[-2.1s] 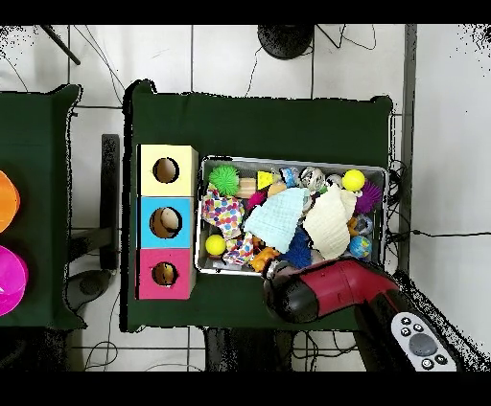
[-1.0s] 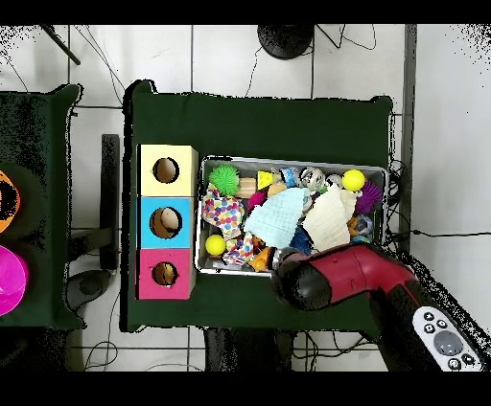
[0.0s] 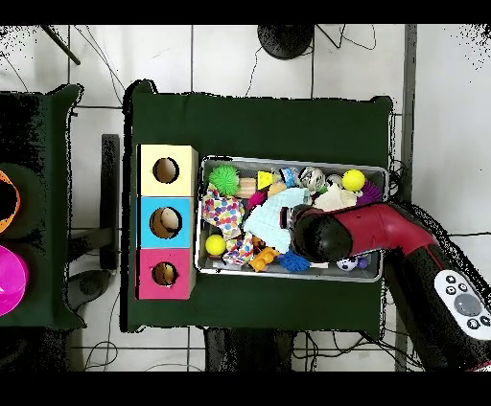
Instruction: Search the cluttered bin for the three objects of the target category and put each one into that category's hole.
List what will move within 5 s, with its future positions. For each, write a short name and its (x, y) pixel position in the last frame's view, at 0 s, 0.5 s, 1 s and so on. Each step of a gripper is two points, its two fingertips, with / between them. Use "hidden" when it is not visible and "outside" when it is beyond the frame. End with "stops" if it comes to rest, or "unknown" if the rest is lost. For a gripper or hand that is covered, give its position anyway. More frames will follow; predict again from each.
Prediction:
cream cloth: (330, 222) (330, 222) (331, 221) (347, 221) (366, 224) (373, 224) (372, 223) (369, 223) (364, 223) stops
polka-dot cloth: hidden hidden hidden hidden (342, 239) (349, 237) (347, 233) (344, 232) (337, 231) (337, 232) (338, 235)
gripper: (296, 211)/(296, 211) (300, 213)/(300, 213) (311, 221)/(311, 221) (332, 229)/(332, 229) (358, 241)/(358, 241) (364, 240)/(364, 240) (348, 236)/(362, 239) (345, 236)/(359, 239) (335, 235)/(349, 237) (338, 232)/(343, 233) (344, 233)/(344, 233)

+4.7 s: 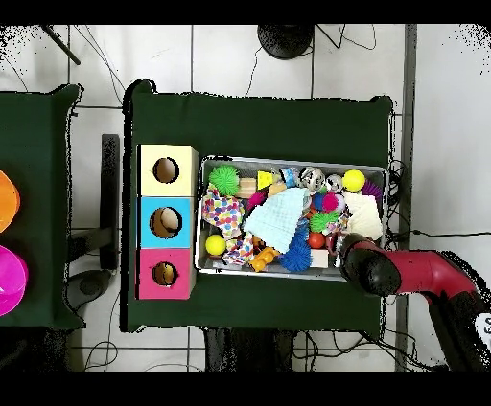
cream cloth: (364, 223) (362, 226) (354, 237) (329, 238) (310, 237) (299, 237) (300, 239) (310, 242) (316, 245) stops
polka-dot cloth: (339, 233) (337, 237) (326, 244) (298, 245) (274, 240) (260, 236) (263, 238) (280, 249) (286, 257) (282, 260) (282, 260)
light blue cloth: (277, 218) (277, 218) (277, 218) (275, 216) (270, 211) (268, 207) (268, 207) (267, 211) stops
gripper: (344, 233)/(344, 233) (344, 234)/(344, 234) (331, 249)/(332, 249) (299, 252)/(300, 252) (274, 242)/(274, 242) (260, 240)/(264, 240) (259, 242)/(273, 245) (278, 250)/(292, 254) (314, 265)/(326, 273) (305, 264)/(318, 273) (307, 272)/(321, 278)

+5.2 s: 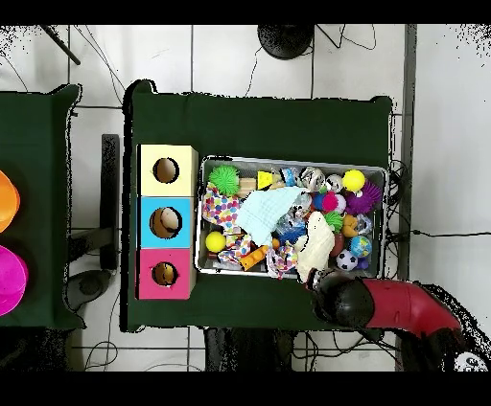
gripper: (317, 275)/(332, 279) (336, 273)/(351, 276) (344, 268)/(358, 272) (341, 264)/(355, 268) (342, 264)/(355, 267) (343, 262)/(357, 266) (356, 251)/(370, 256) (368, 244)/(383, 249) (361, 239)/(375, 244) (348, 228)/(362, 232) (339, 219)/(352, 223)

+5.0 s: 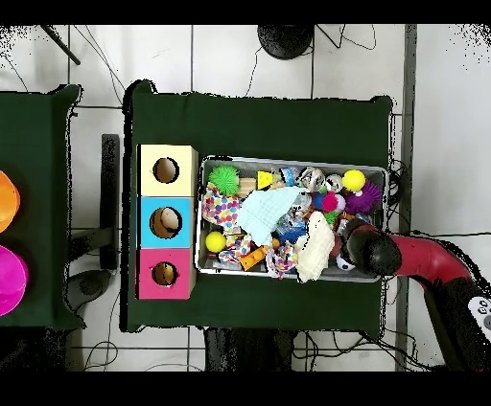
cream cloth: (315, 246) (315, 246) (315, 246) (315, 246) (315, 246) (315, 246) (315, 246) (312, 246) (304, 247) (298, 249) (295, 248)
small tan plush toy: (351, 226) (351, 226) (351, 226) (350, 224) (354, 224) hidden hidden hidden (263, 254) (247, 269) (236, 275)
green spiky ball with eyes: (329, 222) (329, 222) (329, 222) (329, 222) (329, 222) (329, 221) (328, 222) (324, 224) (311, 227) (282, 229) (239, 235)
gripper: (339, 219)/(352, 223) (340, 218)/(352, 221) (345, 219)/(348, 220) (345, 219)/(349, 220) (353, 222)/(357, 223) (356, 225)/(360, 225) (332, 234)/(336, 234) (293, 245)/(297, 246) (264, 261)/(268, 262) (246, 272)/(250, 273) (236, 278)/(239, 280)

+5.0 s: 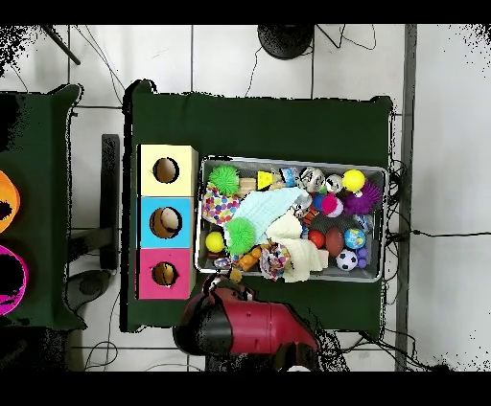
small tan plush toy: (236, 275) (234, 276) (262, 265) (305, 246) (316, 238) hidden (244, 247) (228, 256) (207, 273) (192, 286) (189, 286)
gripper: (236, 278)/(240, 280) (233, 278)/(237, 280) (264, 273)/(267, 275) (308, 249)/(311, 252) (314, 240)/(318, 243) (290, 246)/(294, 248) (255, 249)/(259, 251) (231, 253)/(234, 255) (210, 274)/(213, 276) (192, 290)/(195, 293) (189, 287)/(191, 290)

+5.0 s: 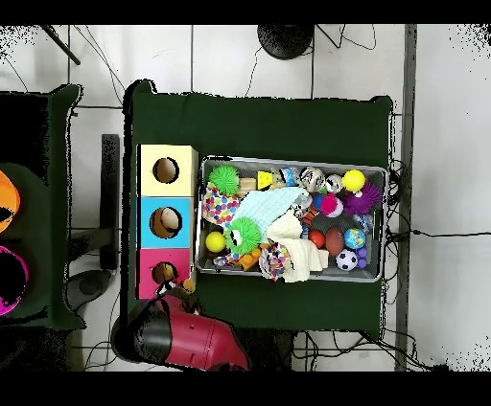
small tan plush toy: (189, 286) (187, 287) (177, 287) (173, 286) (174, 285) (174, 284) (173, 284) (171, 285) (169, 286) (161, 289) (157, 289)
gripper: (189, 287)/(191, 290) (187, 287)/(190, 290) (176, 287)/(178, 290) (172, 287)/(174, 290) (173, 285)/(175, 288) (172, 285)/(175, 288) (171, 285)/(173, 288) (169, 285)/(171, 288) (170, 285)/(172, 288) (166, 287)/(168, 290) (152, 293)/(155, 297)

